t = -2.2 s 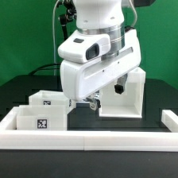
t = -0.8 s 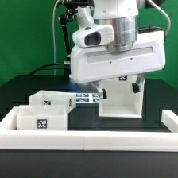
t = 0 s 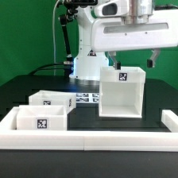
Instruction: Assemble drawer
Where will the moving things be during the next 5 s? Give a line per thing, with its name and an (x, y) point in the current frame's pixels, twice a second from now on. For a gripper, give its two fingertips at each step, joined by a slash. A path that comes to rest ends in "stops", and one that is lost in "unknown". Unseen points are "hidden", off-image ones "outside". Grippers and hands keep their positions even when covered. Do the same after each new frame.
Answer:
large white drawer housing: (122, 92) (122, 92) (122, 92) (122, 92) (121, 92) (121, 92) (121, 93) (123, 97) (125, 101) (127, 105) (130, 106)
gripper: (121, 69)/(148, 67) (121, 66)/(148, 64) (126, 62)/(152, 61) (128, 72)/(153, 71) (133, 76)/(148, 75) (140, 76)/(141, 76) (140, 76)/(141, 76) (144, 79)/(146, 79) (149, 84)/(151, 84) (154, 89)/(156, 88) (155, 88)/(157, 88)

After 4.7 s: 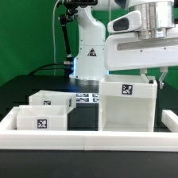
large white drawer housing: (127, 107) (131, 106) (139, 106) (147, 106) (153, 107) (154, 108) (156, 109) stops
gripper: (154, 88)/(156, 88) (157, 89)/(159, 89) (155, 91)/(156, 91) (158, 91)/(160, 91) (166, 93)/(167, 94) (168, 95)/(169, 95) (169, 95)/(173, 97) (162, 90)/outside (150, 65)/(176, 60) (146, 64)/(176, 59) (127, 70)/(161, 64)

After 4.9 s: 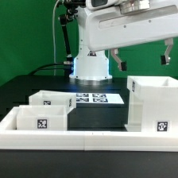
white drawer with knob: (42, 120) (42, 120) (42, 120) (42, 120) (42, 120) (42, 120) (42, 120) (42, 120) (45, 120) (48, 119) (56, 117)
gripper: (128, 69)/(161, 64) (111, 67)/(142, 64) (74, 80)/(105, 78) (70, 84)/(100, 82) (51, 102)/(80, 100) (50, 104)/(79, 102) (49, 118)/(77, 117) (49, 123)/(76, 121) (63, 122)/(66, 122) (64, 122)/(66, 122) (73, 117)/(74, 116)

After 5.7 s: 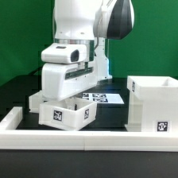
white drawer with knob: (68, 113) (75, 115) (88, 116) (98, 118) (99, 119) (99, 120) (101, 121) (100, 121) (104, 122) (108, 123) (112, 124)
gripper: (73, 112)/(74, 111) (71, 112)/(71, 111) (77, 113)/(77, 112) (90, 115)/(90, 115) (93, 116)/(93, 116) (91, 116)/(91, 116) (93, 117)/(93, 117) (90, 118)/(90, 117) (89, 119)/(89, 118) (97, 120)/(97, 120) (100, 122)/(99, 122)

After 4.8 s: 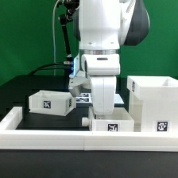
white drawer with knob: (111, 124) (114, 125) (115, 125) (116, 124) (117, 124) (118, 125) (118, 125) (119, 125) (120, 125) (121, 125) (122, 126)
gripper: (100, 122)/(99, 121) (102, 122)/(102, 122) (104, 122)/(104, 121) (103, 122)/(103, 122) (107, 122)/(106, 122) (108, 122)/(108, 122) (107, 122)/(107, 121) (107, 122)/(107, 122) (111, 122)/(111, 122) (112, 122)/(112, 122) (112, 123)/(110, 118)

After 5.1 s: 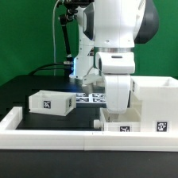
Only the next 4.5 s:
white drawer with knob: (122, 126) (122, 126) (122, 126) (122, 126) (122, 126) (123, 125) (131, 125) (138, 125) (146, 125) (150, 125)
gripper: (113, 123)/(110, 117) (112, 113)/(109, 105) (102, 115)/(99, 105) (89, 118)/(86, 108) (86, 127)/(83, 115) (99, 133)/(97, 120) (105, 132)/(100, 120) (112, 132)/(106, 121) (125, 131)/(118, 120) (125, 131)/(118, 120)

